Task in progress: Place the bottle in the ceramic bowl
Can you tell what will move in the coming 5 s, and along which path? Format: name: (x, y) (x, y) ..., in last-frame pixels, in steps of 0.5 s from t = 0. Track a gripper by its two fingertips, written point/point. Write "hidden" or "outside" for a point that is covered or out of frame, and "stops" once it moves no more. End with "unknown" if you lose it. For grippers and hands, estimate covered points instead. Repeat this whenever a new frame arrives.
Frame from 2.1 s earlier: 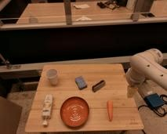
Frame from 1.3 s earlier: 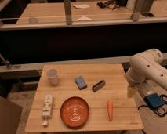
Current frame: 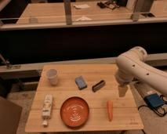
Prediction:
robot's right gripper: (121, 97)/(114, 78) (112, 96)/(105, 78) (107, 95)/(98, 77) (103, 94)/(93, 77) (93, 94)/(82, 77) (88, 94)/(77, 78) (80, 95)/(68, 81) (73, 95)/(60, 82) (71, 95)/(57, 83) (68, 95)/(52, 84) (65, 95)/(49, 86)

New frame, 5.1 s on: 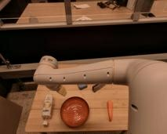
robot's right gripper: (64, 96)/(48, 86) (62, 96)/(46, 88) (60, 97)/(45, 91) (59, 98)/(44, 93) (58, 100)/(43, 95) (57, 102)/(42, 98) (57, 104)/(40, 101) (57, 106)/(40, 104) (58, 107)/(40, 105) (58, 107)/(40, 106) (58, 107)/(41, 107)

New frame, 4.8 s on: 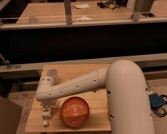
small white labeled bottle: (47, 109) (47, 109) (47, 109) (50, 109) (48, 110) (43, 111) stops
robot's right gripper: (58, 107)/(41, 107) (57, 107)/(41, 107) (56, 107)/(43, 107) (55, 106)/(46, 107) (55, 104)/(51, 104) (59, 104)/(48, 105) (61, 105)/(46, 106) (61, 105)/(43, 108) (61, 104)/(41, 109) (60, 105)/(41, 111) (60, 105)/(41, 113)

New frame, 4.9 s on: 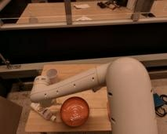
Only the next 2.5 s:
small white labeled bottle: (43, 111) (43, 111) (43, 111) (44, 110) (47, 108) (47, 106)
robot's right gripper: (60, 105)/(41, 113) (59, 106)/(40, 115) (58, 107)/(41, 117) (57, 108)/(41, 118) (56, 109)/(43, 118) (56, 108)/(47, 115)

